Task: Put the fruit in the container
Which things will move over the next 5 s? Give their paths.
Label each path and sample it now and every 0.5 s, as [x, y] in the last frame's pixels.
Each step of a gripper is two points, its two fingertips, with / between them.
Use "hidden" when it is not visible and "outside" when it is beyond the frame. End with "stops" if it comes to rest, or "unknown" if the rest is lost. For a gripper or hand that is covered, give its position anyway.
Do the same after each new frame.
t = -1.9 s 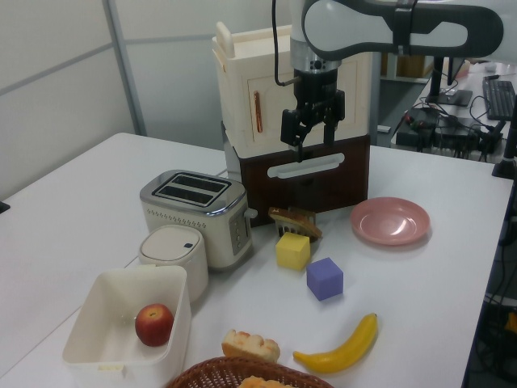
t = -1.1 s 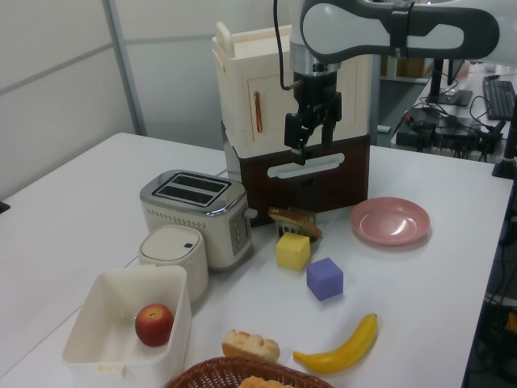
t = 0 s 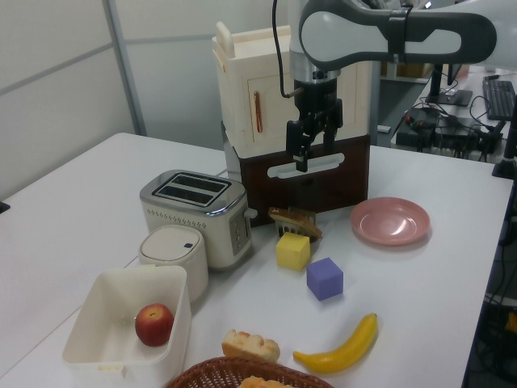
gripper: [328, 152]/[303, 170] [345, 175]/[314, 193] [356, 229]/[313, 246] [361, 267]/[316, 278] [368, 278]/[321, 281] [377, 298]/[330, 299] [375, 313]/[330, 306] [379, 328]/[335, 317] [378, 338]/[334, 328] [376, 343]/[333, 334] [367, 341]/[340, 336]

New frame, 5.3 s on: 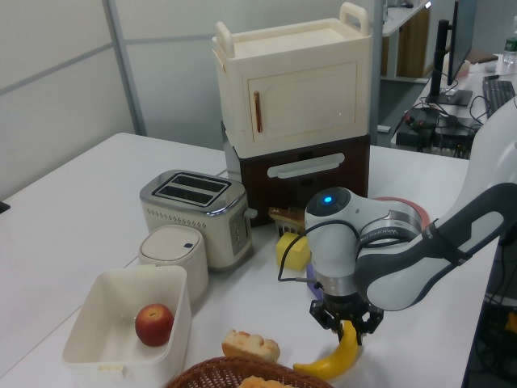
yellow banana: [338, 357] [328, 342] [299, 277] [281, 241] [227, 257] [181, 287] [160, 297] [157, 313] [163, 339] [166, 347] [166, 347]
gripper: [359, 341]/[343, 339] [351, 336]/[336, 334] [314, 262]/[299, 262] [292, 217]/[278, 220] [233, 237]/[218, 241] [192, 263]/[176, 267] [171, 268]/[156, 271] [160, 281]/[145, 285] [174, 271]/[132, 279] [195, 237]/[153, 246] [297, 165]/[264, 186]

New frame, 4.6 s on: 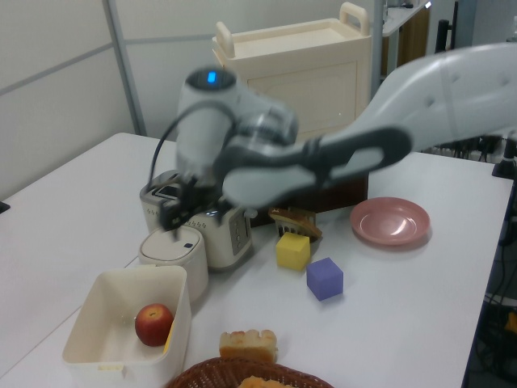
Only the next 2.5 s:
gripper: [215, 224]/[174, 238] [308, 159]/[275, 180] [338, 157]/[306, 177] [336, 163]/[304, 184] stops

